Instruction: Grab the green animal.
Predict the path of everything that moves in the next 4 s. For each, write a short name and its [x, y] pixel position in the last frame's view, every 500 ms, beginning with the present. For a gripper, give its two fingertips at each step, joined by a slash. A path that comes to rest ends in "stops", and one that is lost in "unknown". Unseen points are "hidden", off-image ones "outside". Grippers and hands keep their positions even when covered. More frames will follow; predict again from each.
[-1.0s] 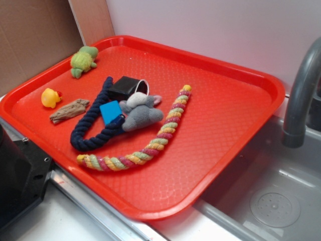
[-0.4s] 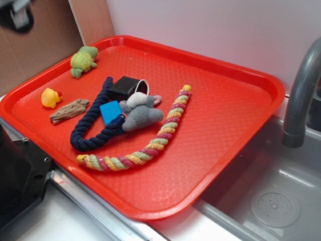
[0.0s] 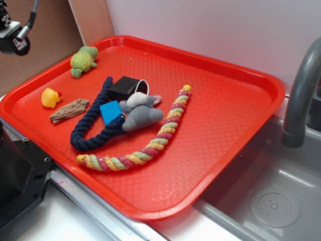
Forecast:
green plush turtle: [83, 61] [83, 61] [83, 61] [83, 61] [83, 61] [84, 60] [83, 58] [74, 51] [63, 37]
robot's right gripper: outside/[18, 49] [55, 56]/[82, 57] [56, 54]/[83, 56] [66, 57]/[95, 57] [68, 57]/[99, 54] [80, 61]/[108, 60] [87, 62]/[109, 62] [81, 50]/[100, 48] [71, 30]/[89, 28]

